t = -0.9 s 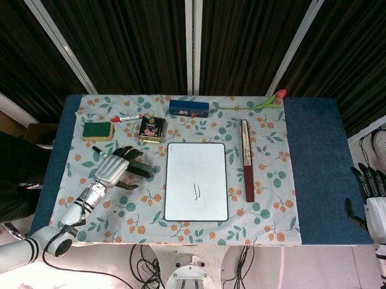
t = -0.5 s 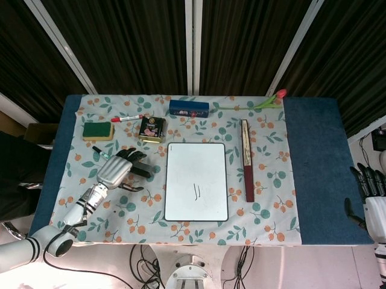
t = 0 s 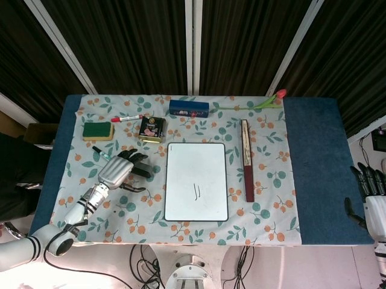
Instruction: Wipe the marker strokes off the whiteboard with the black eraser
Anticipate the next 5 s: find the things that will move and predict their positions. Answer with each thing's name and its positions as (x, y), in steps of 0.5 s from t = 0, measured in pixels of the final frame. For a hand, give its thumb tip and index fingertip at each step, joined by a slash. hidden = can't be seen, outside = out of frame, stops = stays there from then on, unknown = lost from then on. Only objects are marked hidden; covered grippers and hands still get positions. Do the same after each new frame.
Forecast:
black eraser: (136, 168) (135, 172) (135, 172) (133, 175) (132, 177) (133, 178) (133, 178) (133, 176) (147, 182) (182, 200) (190, 203)
left robot hand: (145, 188)/(148, 157) (147, 189)/(148, 156) (147, 189)/(148, 157) (148, 188)/(149, 155) (137, 189)/(146, 159) (133, 186)/(144, 164) (133, 185)/(144, 169) (135, 184)/(143, 169) (148, 190)/(156, 175) (181, 208)/(192, 194) (190, 210)/(201, 197)

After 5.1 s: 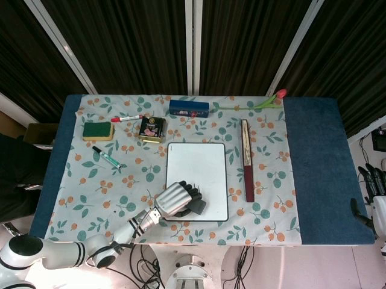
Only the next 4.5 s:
black eraser: (191, 202) (192, 192) (190, 180) (192, 176) (196, 194) (184, 212) (145, 174) (126, 166) (130, 172) (130, 172)
left robot hand: (191, 210)/(201, 197) (192, 199)/(202, 186) (191, 187)/(200, 173) (193, 184)/(202, 170) (197, 201)/(207, 187) (183, 220)/(195, 206) (148, 182)/(155, 167) (130, 174)/(135, 157) (133, 181)/(140, 155) (129, 182)/(133, 148)
right robot hand: (353, 199)/(359, 167) (355, 198)/(361, 167) (356, 198)/(362, 166) (353, 198)/(359, 166) (351, 198)/(356, 167) (349, 199)/(355, 168) (348, 200)/(352, 168) (344, 200)/(348, 169) (346, 200)/(351, 168) (346, 200)/(351, 168)

